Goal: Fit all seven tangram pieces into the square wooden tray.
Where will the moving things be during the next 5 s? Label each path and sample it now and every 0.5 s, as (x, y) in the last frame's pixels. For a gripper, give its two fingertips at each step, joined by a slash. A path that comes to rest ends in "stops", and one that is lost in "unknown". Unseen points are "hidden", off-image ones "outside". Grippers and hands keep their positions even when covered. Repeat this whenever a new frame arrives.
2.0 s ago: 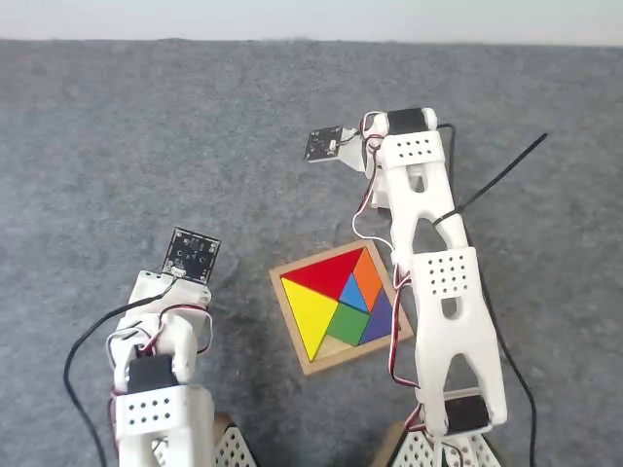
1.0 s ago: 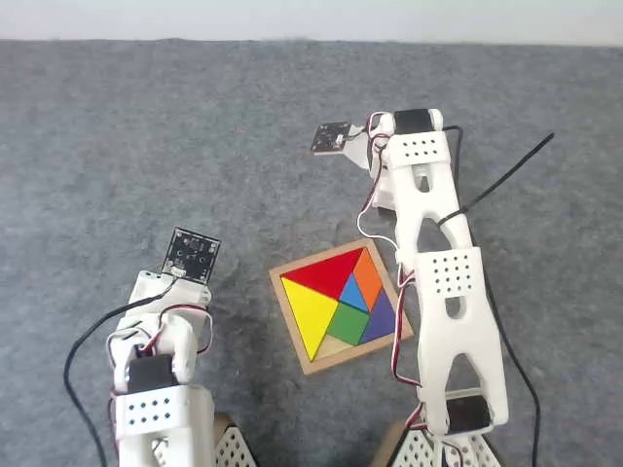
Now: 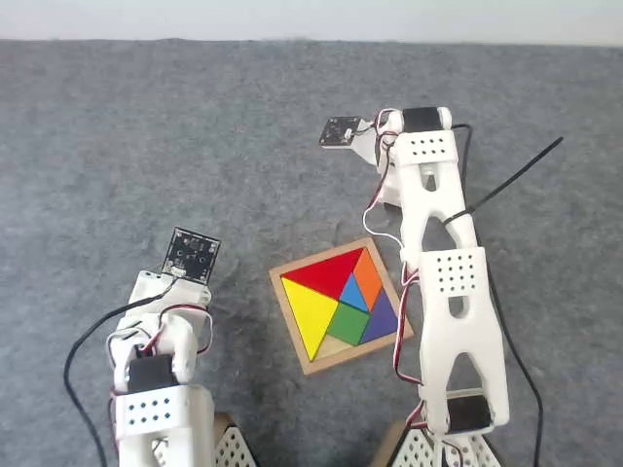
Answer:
right gripper: (407, 201)/(410, 178) (393, 203)/(395, 180) (380, 205)/(381, 182) (401, 202)/(403, 179) (397, 201)/(399, 179) (397, 201)/(399, 183) (397, 201)/(399, 186) (398, 199)/(399, 183) (401, 193)/(403, 177) (398, 228)/(400, 212) (353, 324)/(352, 309)

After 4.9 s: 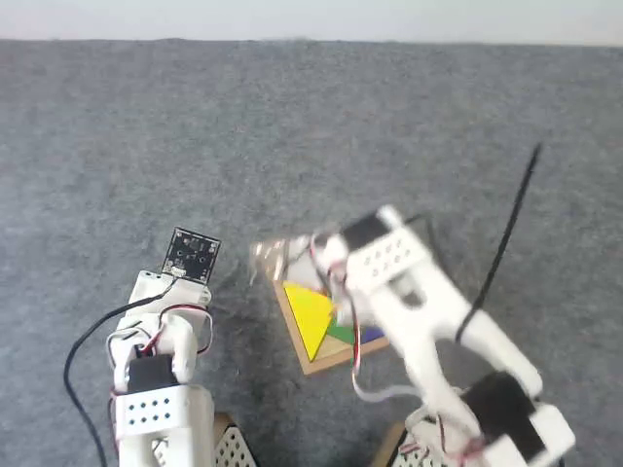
left gripper: (175, 326)/(185, 328) (154, 326)/(164, 327) (154, 326)/(164, 327) (154, 326)/(164, 327) (154, 326)/(164, 327) (154, 326)/(164, 327) (154, 326)/(164, 327) (154, 326)/(164, 327) (154, 326)/(164, 327) (158, 325)/(168, 327) (168, 324)/(178, 326)
right gripper: (357, 317)/(357, 303) (335, 350)/(332, 336) (336, 354)/(332, 340) (337, 355)/(333, 338) (342, 353)/(339, 334) (347, 343)/(349, 324) (345, 343)/(349, 326) (340, 352)/(341, 336) (340, 354)/(340, 339) (362, 357)/(364, 344) (406, 363)/(413, 353)

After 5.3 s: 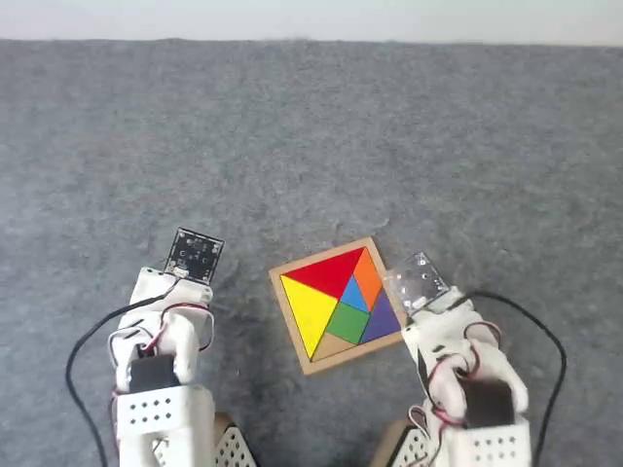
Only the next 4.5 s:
right gripper: (434, 352)/(444, 346) (465, 356)/(475, 355) (467, 356)/(477, 355) (463, 356)/(473, 355) (451, 353)/(460, 351) stops

